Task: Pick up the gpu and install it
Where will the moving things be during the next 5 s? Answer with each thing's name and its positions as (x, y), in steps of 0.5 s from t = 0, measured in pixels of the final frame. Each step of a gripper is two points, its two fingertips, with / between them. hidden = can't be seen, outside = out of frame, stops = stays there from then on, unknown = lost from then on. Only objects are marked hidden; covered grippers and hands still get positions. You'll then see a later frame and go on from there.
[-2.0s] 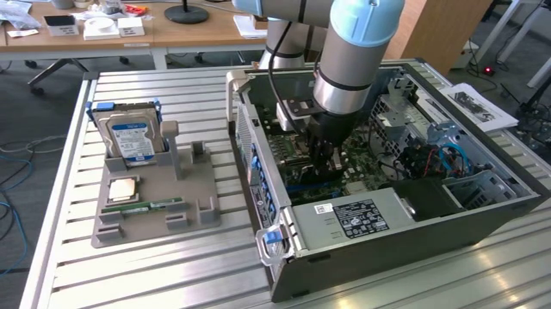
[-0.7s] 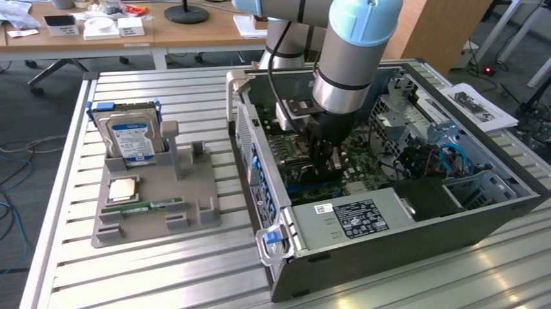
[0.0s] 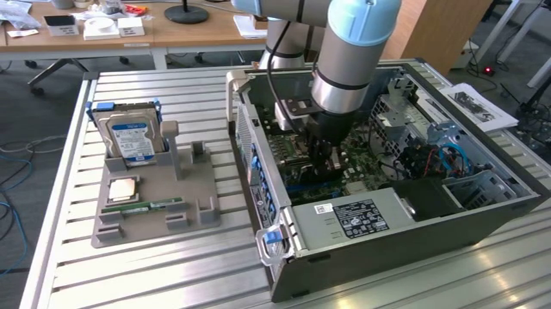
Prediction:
gripper: (311, 170)/(314, 178) (311, 170)/(314, 178) (311, 170)/(314, 178) (311, 170)/(314, 178) (310, 167)/(315, 180) (309, 166)/(316, 181) (309, 165)/(316, 180) (310, 162)/(317, 177) (311, 158)/(318, 174) (313, 153)/(320, 168) (314, 147)/(321, 163)

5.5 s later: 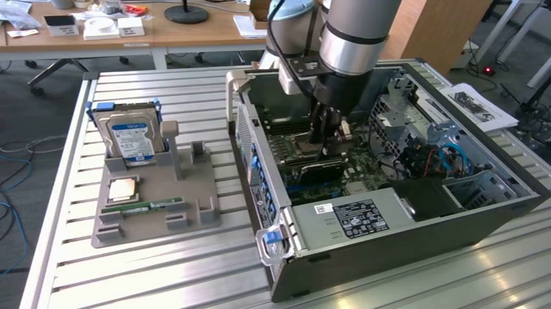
gripper: (315, 144)/(323, 159) (316, 142)/(323, 157) (317, 138)/(324, 153) (318, 133)/(326, 149) (318, 133)/(326, 149) (318, 133)/(326, 149) (318, 134)/(325, 148) (320, 138)/(323, 144) stops

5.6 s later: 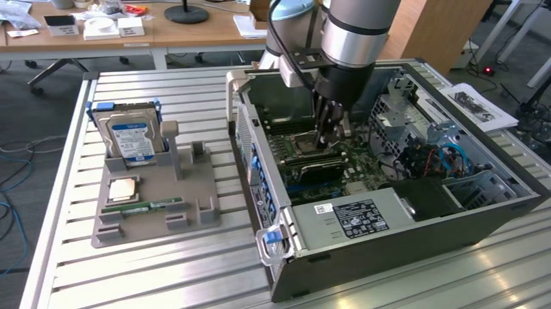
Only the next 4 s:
gripper: (320, 147)/(320, 148) (319, 151)/(319, 151) (318, 155)/(318, 155) (317, 156)/(318, 156) (315, 155)/(315, 156) (313, 158)/(313, 159) (311, 161)/(311, 162) stops

